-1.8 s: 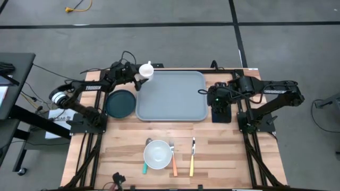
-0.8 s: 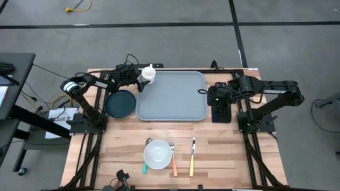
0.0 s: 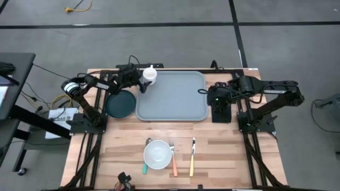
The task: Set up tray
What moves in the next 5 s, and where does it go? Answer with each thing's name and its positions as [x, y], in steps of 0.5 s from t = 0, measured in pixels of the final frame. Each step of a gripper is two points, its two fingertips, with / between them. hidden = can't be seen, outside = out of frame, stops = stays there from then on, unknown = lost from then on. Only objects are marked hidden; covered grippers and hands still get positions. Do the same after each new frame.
robot's right gripper: [214, 110]/[213, 102] [205, 110]/[205, 102] [206, 110]/[207, 102] [205, 111]/[207, 104] [206, 114]/[208, 107] stops

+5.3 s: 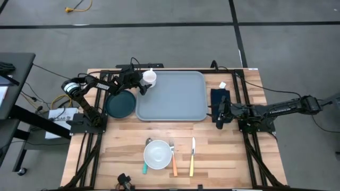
robot's left gripper: [146, 75]/[152, 84] [146, 75]/[152, 84] [146, 75]/[152, 84] [145, 76]/[151, 85] [142, 75]/[148, 84] [136, 81]/[143, 90] [133, 98]/[138, 106] [137, 91]/[143, 98] [142, 100]/[146, 105] [135, 116]/[141, 122] [133, 125]/[137, 133]

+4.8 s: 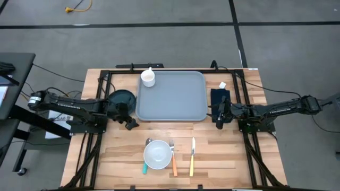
robot's left gripper: [133, 119]/[139, 126] [131, 126]/[135, 135] [125, 127]/[131, 135] [123, 112]/[130, 122] [123, 111]/[130, 122] [122, 113]/[126, 126] [120, 114]/[124, 127] [119, 116]/[123, 126] [117, 116]/[119, 122] [115, 116]/[116, 118] [114, 117]/[114, 117]

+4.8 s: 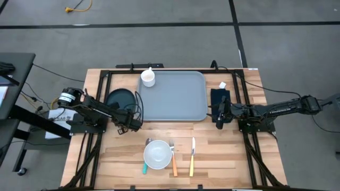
dark teal plate: [120, 102] [127, 102] [134, 101] [142, 100] [149, 99] [154, 97] [154, 95] [156, 99] stops
robot's left gripper: [116, 117]/[116, 118] [112, 117]/[112, 117] [123, 118]/[123, 118] [142, 117]/[142, 117] [147, 113]/[147, 113] [147, 111]/[147, 111] [147, 110]/[147, 110] [148, 110]/[148, 110] [148, 109]/[147, 111] [143, 109]/[143, 111] [151, 125]/[151, 128]

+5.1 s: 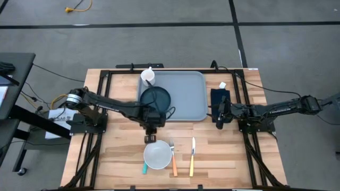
white bowl: [158, 154] [158, 154] [158, 154] [158, 154] [158, 154] [158, 154] [157, 154] [157, 154] [159, 152] [161, 135] [160, 107]
robot's left gripper: [155, 129]/[155, 132] [159, 136]/[159, 140] [158, 135]/[158, 141] [158, 138]/[158, 144] [158, 138]/[157, 145] [158, 138]/[158, 145] [158, 140]/[158, 143] [158, 142]/[158, 142] [160, 142]/[160, 142] [159, 118]/[159, 118] [154, 97]/[154, 97]

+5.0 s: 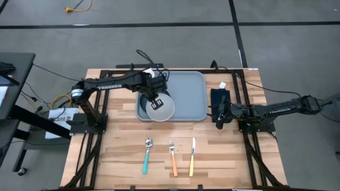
white bowl: [160, 107] [158, 105] [156, 102] [155, 100] [154, 99] [154, 99] [153, 98] stops
robot's left gripper: [154, 97]/[154, 97] [152, 95]/[152, 95] [148, 91]/[148, 91] [148, 92]/[148, 92] [145, 91]/[145, 91] [146, 92]/[146, 92] [145, 90]/[145, 90] [145, 90]/[145, 90] [146, 89]/[146, 89] [146, 88]/[146, 88] [147, 91]/[147, 91]

